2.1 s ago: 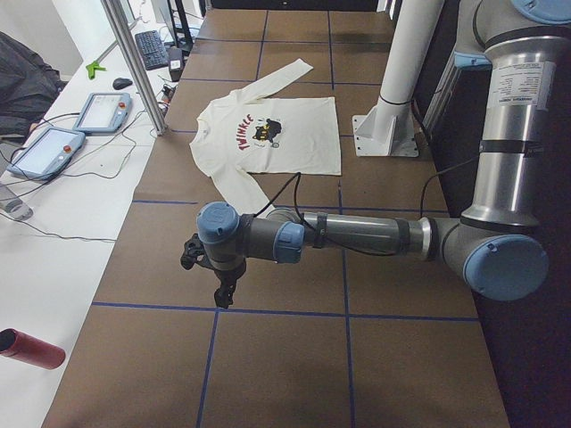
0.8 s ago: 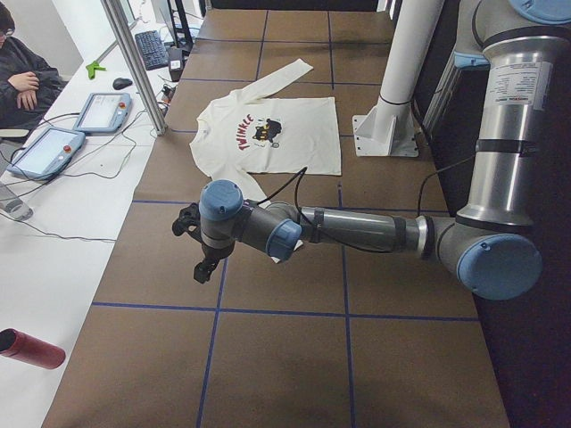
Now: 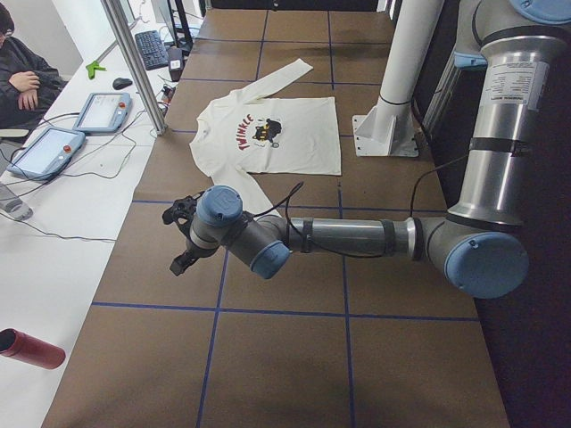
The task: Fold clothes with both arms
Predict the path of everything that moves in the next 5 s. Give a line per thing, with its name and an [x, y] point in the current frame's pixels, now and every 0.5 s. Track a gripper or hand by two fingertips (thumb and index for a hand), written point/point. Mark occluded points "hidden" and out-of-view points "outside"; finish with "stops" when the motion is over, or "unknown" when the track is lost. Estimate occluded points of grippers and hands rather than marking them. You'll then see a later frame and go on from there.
human hand on the left: [33, 72]/[40, 78] [33, 73]/[40, 79] [33, 74]/[40, 80] [33, 74]/[40, 80] [35, 77]/[43, 83] [38, 80]/[45, 86] [39, 81]/[47, 88] [40, 82]/[47, 88] [40, 83]/[47, 88] [42, 85]/[49, 91] [44, 87]/[50, 95]
robot's right gripper: [276, 20]/[274, 15] [289, 46]/[290, 42] [298, 58]/[300, 54] [298, 60]/[300, 55] [298, 61]/[300, 57] [297, 62]/[298, 59] [297, 61]/[297, 61] [293, 61]/[293, 61] [284, 58]/[284, 58] [257, 50]/[257, 50] [235, 38]/[235, 38]

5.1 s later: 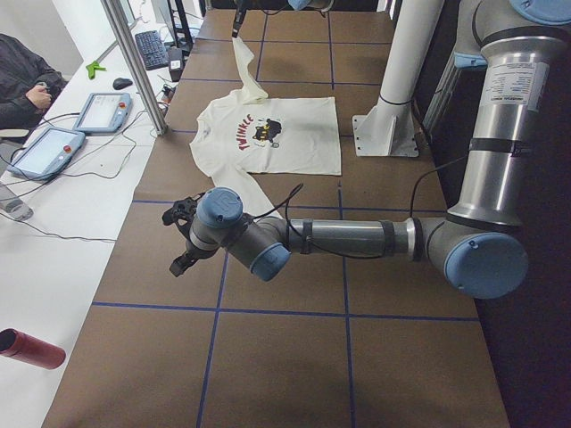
robot's left gripper: [181, 271]/[207, 251] [182, 273]/[207, 253] [182, 274]/[207, 254] [182, 274]/[207, 254] [182, 275]/[207, 254] [179, 269]/[204, 249] [183, 260]/[209, 242] [224, 242]/[241, 221] [261, 241]/[276, 223] [279, 249]/[294, 233] [284, 253]/[299, 237]
robot's right gripper: [231, 38]/[231, 38] [230, 74]/[230, 74] [233, 123]/[233, 123] [235, 138]/[235, 138] [233, 143]/[236, 138] [223, 127]/[231, 115] [214, 88]/[219, 76] [221, 55]/[222, 46] [240, 39]/[238, 30] [250, 34]/[248, 25] [251, 34]/[249, 25]

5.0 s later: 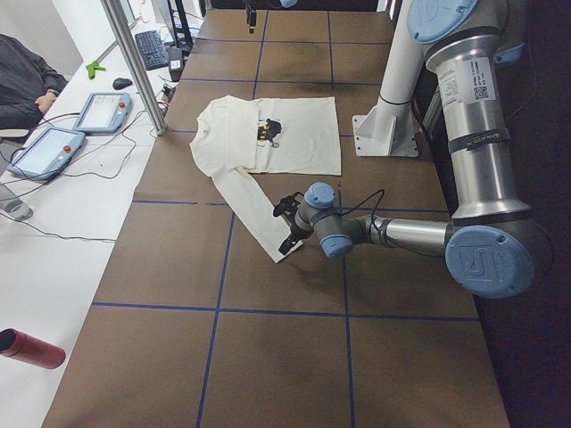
cream long-sleeve shirt: [261, 149] [261, 149] [261, 149] [261, 149] [261, 148] [262, 145] [262, 141] [263, 137] stops
robot's left gripper: [284, 252]/[299, 237] [286, 253]/[302, 238] [288, 252]/[301, 241] [291, 248]/[296, 244] [277, 238]/[278, 237] [242, 206]/[243, 205] [226, 152]/[226, 151] [217, 100]/[218, 99] [235, 92]/[235, 91] [244, 99]/[245, 99] [250, 95]/[251, 94]

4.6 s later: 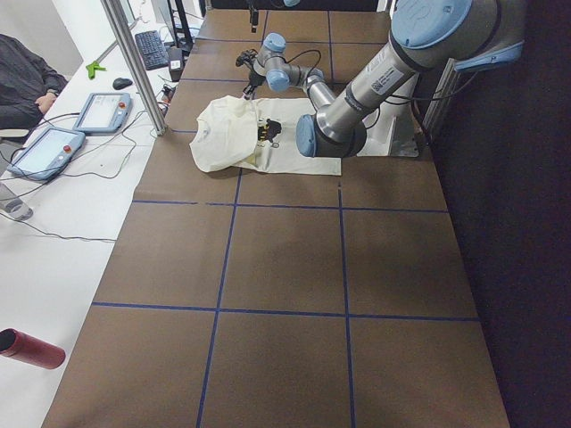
robot's left gripper: [246, 99]/[246, 99] [251, 94]/[252, 92] [252, 94]/[257, 81] [257, 108]/[263, 93] [272, 135]/[278, 119] [292, 161]/[296, 144] [319, 171]/[320, 160] [332, 175]/[331, 166] [337, 175]/[336, 168] stops
robot's right gripper: [253, 33]/[252, 24] [253, 33]/[251, 24] [253, 34]/[251, 26] [256, 48]/[257, 42] [282, 62]/[285, 56] [312, 74]/[316, 69] [320, 76]/[324, 72] stops

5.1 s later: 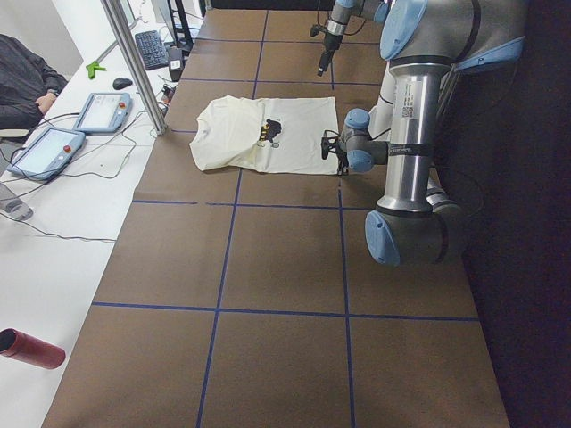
robot's left gripper: [339, 175]/[339, 171] [339, 173]/[339, 172] [337, 167]/[337, 166] [333, 160]/[333, 160] [331, 158]/[331, 157] [331, 156]/[331, 156] [331, 156]/[331, 156] [331, 156]/[331, 156] [335, 148]/[335, 147] [345, 119]/[345, 119] [327, 113]/[327, 113]
robot's right gripper: [319, 76]/[323, 71] [319, 76]/[323, 71] [319, 76]/[324, 72] [322, 83]/[325, 80] [325, 91]/[328, 88] [326, 98]/[328, 95] [328, 100]/[330, 97] [330, 99]/[330, 99] [333, 81]/[333, 81] [340, 54]/[340, 53] [327, 51]/[327, 51]

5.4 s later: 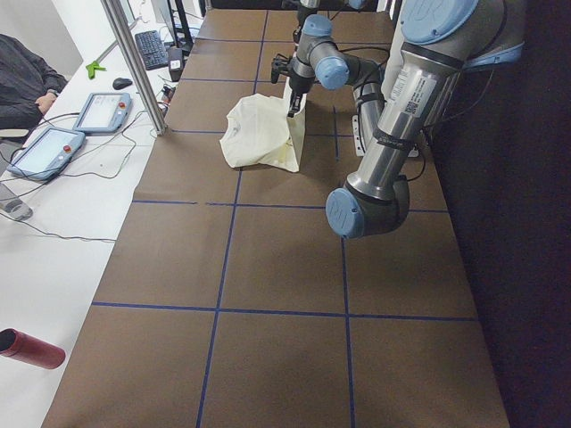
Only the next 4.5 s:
robot's left gripper: [292, 116]/[292, 116] [266, 123]/[266, 123] [245, 140]/[245, 140] [233, 156]/[233, 156] [232, 158]/[233, 155] [245, 161]/[251, 145] [274, 172]/[278, 155] [294, 173]/[294, 166] stops
robot's right gripper: [298, 52]/[298, 52] [275, 56]/[275, 56] [259, 73]/[259, 73] [249, 86]/[249, 86] [245, 89]/[247, 87] [244, 84]/[249, 75] stops

